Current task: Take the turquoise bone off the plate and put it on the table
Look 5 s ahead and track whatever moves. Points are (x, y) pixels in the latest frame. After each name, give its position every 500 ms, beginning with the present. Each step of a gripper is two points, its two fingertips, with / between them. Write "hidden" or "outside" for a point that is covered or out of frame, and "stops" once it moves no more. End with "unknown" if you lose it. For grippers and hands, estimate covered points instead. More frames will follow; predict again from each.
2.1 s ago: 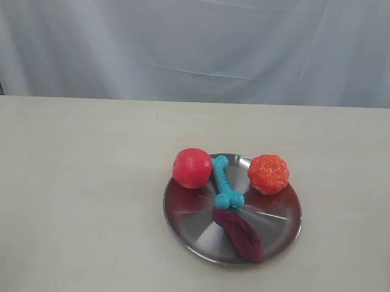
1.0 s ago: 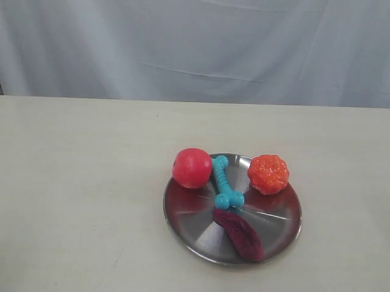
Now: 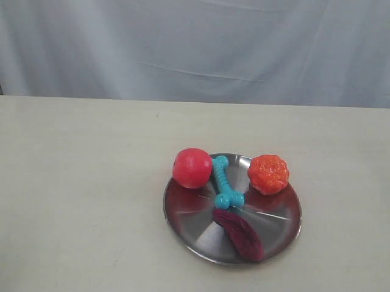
turquoise toy bone: (224, 182) (224, 182) (224, 182) (224, 182) (224, 182) (224, 182) (224, 182) (223, 183) (264, 153) (333, 102) (384, 80)
red apple: (192, 168) (192, 168) (192, 168) (192, 168) (192, 168) (191, 167) (191, 165) (186, 176) (185, 189) (188, 197) (190, 202)
robot's right gripper: outside (331, 16)/(331, 16) (287, 35)/(287, 35) (254, 134)/(262, 130) (215, 174)/(236, 166) (210, 185)/(230, 177) (209, 183)/(229, 175) (214, 188)/(227, 183) (214, 159)/(228, 154) (280, 56)/(300, 50) (382, 103)/outside

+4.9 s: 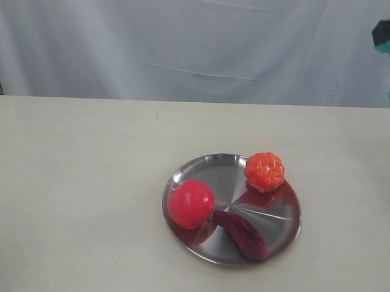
turquoise toy bone: (389, 61) (366, 156) (343, 200) (325, 207) (323, 208) (315, 210) stops
red apple: (191, 204) (185, 193) (183, 185) (185, 182) (191, 182) (206, 169) (222, 156) (207, 161) (199, 168) (201, 166) (204, 165)
robot's right gripper: outside (355, 174)/(373, 174) (329, 205)/(346, 205) (318, 210)/(334, 210) (318, 210)/(334, 209) (314, 202)/(336, 201) (361, 69)/(362, 69) outside outside outside outside

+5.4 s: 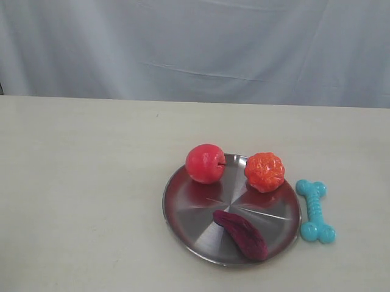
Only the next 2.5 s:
red apple: (205, 164) (214, 159) (213, 159) (213, 161) (212, 162) (214, 159)

